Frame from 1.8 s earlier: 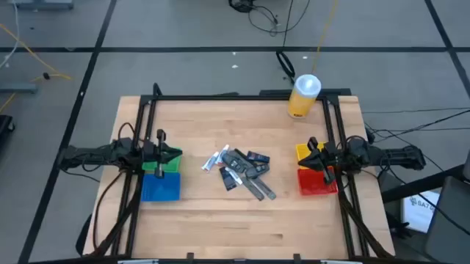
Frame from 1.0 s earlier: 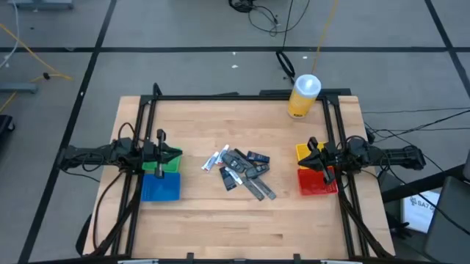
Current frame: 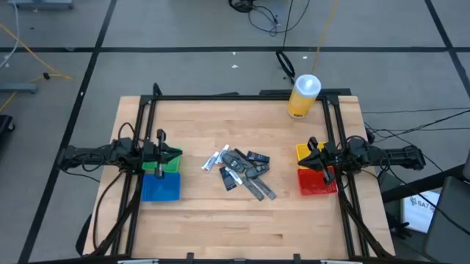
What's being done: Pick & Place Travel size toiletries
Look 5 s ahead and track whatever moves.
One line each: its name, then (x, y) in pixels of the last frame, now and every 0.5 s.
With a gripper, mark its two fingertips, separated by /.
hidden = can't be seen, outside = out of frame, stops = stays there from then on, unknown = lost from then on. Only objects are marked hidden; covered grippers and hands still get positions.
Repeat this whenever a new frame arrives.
dark navy tube: (258, 157) (258, 157) (258, 157) (258, 157) (258, 157) (259, 155) (259, 153) (268, 152) (314, 156) stops
robot's left gripper: (183, 152)/(183, 153) (183, 152)/(183, 153) (183, 152)/(183, 153) (183, 150)/(183, 152) (183, 149)/(183, 150) (191, 150)/(191, 151) (196, 152)/(196, 153) (200, 152)/(200, 153) stops
robot's right gripper: (298, 164)/(298, 164) (298, 164)/(298, 164) (302, 153)/(302, 153) (281, 151)/(281, 146) (256, 157)/(258, 146) (256, 161)/(257, 150) (257, 161)/(258, 152) (269, 151)/(270, 146) (317, 149)/(318, 144) (311, 155)/(311, 149) (314, 151)/(317, 140)

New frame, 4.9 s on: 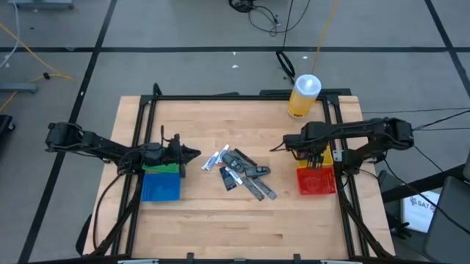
small gray bottle: (234, 163) (234, 163) (234, 163) (234, 163) (234, 163) (232, 162) hidden hidden hidden hidden (167, 166)
robot's left gripper: (202, 152)/(202, 153) (205, 151)/(205, 152) (223, 156)/(223, 157) (238, 154)/(235, 165) (237, 158)/(233, 170) (234, 158)/(232, 167) (216, 155)/(216, 165) (173, 165)/(177, 174) (151, 171)/(156, 181) (160, 150)/(165, 160) (163, 152)/(166, 163)
robot's right gripper: (319, 153)/(321, 142) (261, 159)/(262, 148) (248, 167)/(250, 157) (251, 177)/(251, 166) stops

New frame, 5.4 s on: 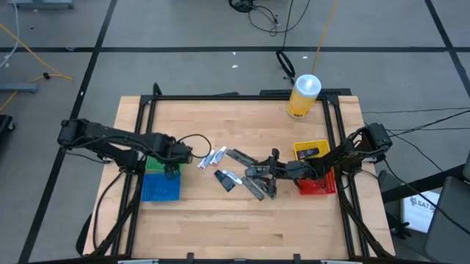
long gray wrapped packet: (264, 188) (264, 188) (264, 188) (264, 188) (263, 188) (261, 192) (256, 200) (246, 208) stops
long gray wrapped packet: (253, 188) (253, 188) (253, 188) (253, 188) (252, 189) (251, 190) (246, 194) (244, 194) stops
robot's left gripper: (170, 155)/(174, 165) (155, 148)/(162, 162) (175, 141)/(183, 153) (223, 150)/(225, 165) (238, 169)/(237, 183) (251, 196)/(247, 207) (253, 199)/(251, 208) (248, 196)/(248, 200) (238, 221)/(238, 222) (242, 216)/(242, 217) (247, 201)/(247, 201)
robot's right gripper: (253, 176)/(254, 165) (252, 175)/(254, 165) (252, 176)/(254, 165) (256, 187)/(255, 176) (269, 196)/(272, 186) (263, 211)/(263, 200) (263, 214)/(263, 201) (251, 223)/(249, 211) (250, 212)/(248, 200) (254, 207)/(253, 195) (257, 219)/(256, 207)

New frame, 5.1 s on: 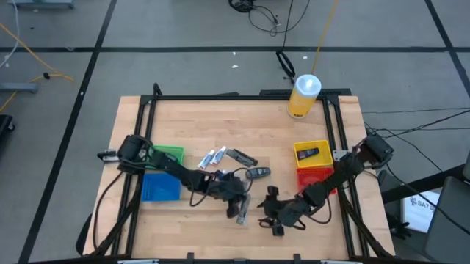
white toothpaste tube: (233, 177) (238, 176) (243, 174) stops
robot's left gripper: (248, 195)/(248, 195) (259, 215)/(259, 215) (234, 191)/(234, 191) (229, 195)/(229, 196) (232, 210)/(232, 210) (243, 201)/(243, 201) (245, 215)/(245, 215) (243, 212)/(243, 212) (240, 211)/(240, 212) (233, 207)/(233, 207) (232, 208)/(232, 208)
robot's right gripper: (258, 221)/(257, 209) (259, 223)/(258, 213) (250, 226)/(250, 225) (239, 220)/(239, 220) (253, 200)/(254, 196) (253, 213)/(253, 204) (260, 216)/(260, 207) (257, 228)/(254, 215) (257, 228)/(253, 215) (259, 224)/(255, 212) (261, 217)/(256, 208)

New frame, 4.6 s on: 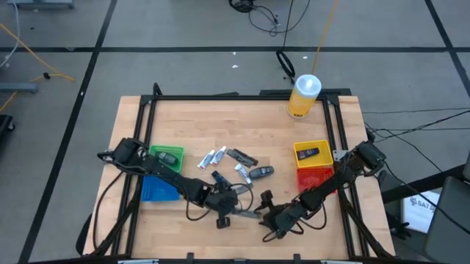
long gray wrapped packet: (245, 213) (247, 212) (248, 211) (248, 211) (249, 210) (249, 207) stops
robot's right gripper: (259, 224)/(254, 212) (261, 215)/(256, 207) (263, 216)/(258, 210) (264, 214)/(257, 208) (259, 207)/(254, 200) (257, 203)/(255, 200) (259, 210)/(258, 203) (259, 203)/(262, 194) stops

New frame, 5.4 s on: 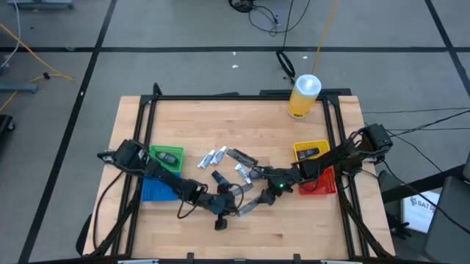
long gray wrapped packet: (250, 205) (248, 206) (248, 206) (248, 204) (247, 202) (246, 200) (248, 200) (248, 199) stops
robot's left gripper: (239, 211)/(239, 211) (236, 205)/(236, 206) (233, 214)/(233, 214) (237, 213)/(237, 213) (237, 213)/(237, 213) (237, 213)/(237, 214) (243, 196)/(244, 203) (247, 197)/(245, 208) (246, 198)/(244, 209) (246, 196)/(245, 207) (244, 194)/(244, 202)
robot's right gripper: (257, 204)/(261, 198) (258, 206)/(262, 200) (259, 206)/(264, 200) (257, 205)/(261, 199) (254, 207)/(256, 201) (257, 213)/(254, 200) (257, 205)/(254, 195) (256, 198)/(255, 195) (252, 197)/(252, 197) stops

